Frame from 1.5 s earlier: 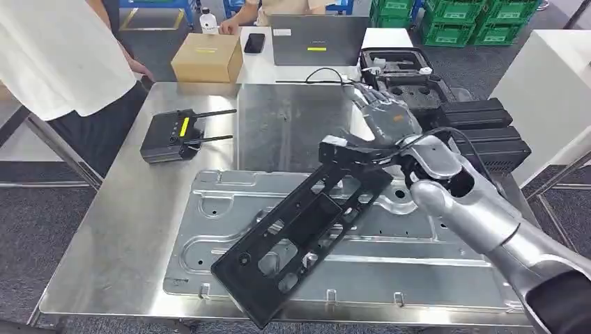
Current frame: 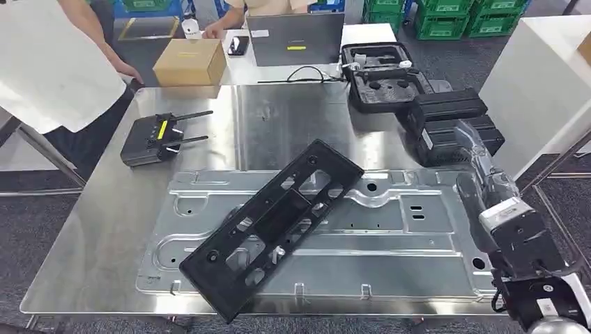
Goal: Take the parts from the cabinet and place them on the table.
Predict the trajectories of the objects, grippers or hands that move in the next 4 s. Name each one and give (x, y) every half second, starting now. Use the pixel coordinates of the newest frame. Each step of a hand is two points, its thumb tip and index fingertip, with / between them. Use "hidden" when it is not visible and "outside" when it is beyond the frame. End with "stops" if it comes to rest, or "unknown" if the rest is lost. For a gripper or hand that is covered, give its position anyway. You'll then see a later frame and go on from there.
right robot hand: (461, 176)/(459, 123) (452, 201)/(449, 141) (445, 225)/(440, 166) (447, 226)/(440, 166) (457, 223)/(447, 166) (459, 223)/(448, 167) (438, 231)/(433, 183) (409, 271)/(410, 239) outside
standing person's right hand: (135, 74)/(144, 83) (144, 67)/(153, 77) (135, 70)/(143, 79) (144, 63)/(152, 71) (138, 64)/(146, 72) (132, 57)/(141, 65) (124, 51)/(133, 59) (124, 43)/(133, 51) (125, 40)/(133, 48)
standing person's left hand: outside outside outside outside outside outside outside (62, 46)/(71, 57) (61, 68)/(69, 79)

